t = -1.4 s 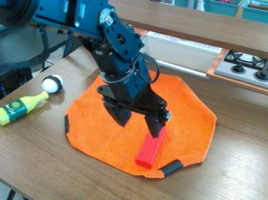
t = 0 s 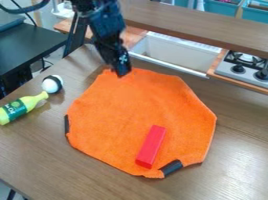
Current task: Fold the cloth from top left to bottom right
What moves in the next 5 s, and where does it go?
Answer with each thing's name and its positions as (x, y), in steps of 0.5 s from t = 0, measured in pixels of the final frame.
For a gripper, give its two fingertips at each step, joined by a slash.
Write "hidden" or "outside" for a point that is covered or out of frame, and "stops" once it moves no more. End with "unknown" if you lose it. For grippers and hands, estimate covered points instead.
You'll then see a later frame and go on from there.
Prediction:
red rectangular block: (151, 147) (151, 147) (151, 147) (151, 147) (151, 147) (151, 147) (151, 147) (151, 147) (149, 143) (148, 141) (147, 141)
black robot gripper: (109, 65)/(120, 77) (107, 50)/(118, 61) (106, 47)/(117, 58) (106, 50)/(117, 62) (105, 52)/(116, 64) (105, 53)/(116, 65) (108, 56)/(119, 68) (110, 64)/(120, 76) (116, 69)/(121, 75) (118, 73)/(121, 76) (126, 78)/(129, 81)

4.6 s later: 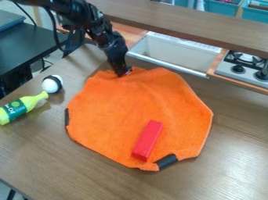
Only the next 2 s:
orange cloth: (138, 117) (139, 119) (141, 124) (142, 128) (142, 131)
black robot gripper: (117, 73)/(120, 76) (128, 79)/(131, 82) (137, 94)/(139, 98) (131, 114)/(133, 118) (132, 137)/(134, 142)

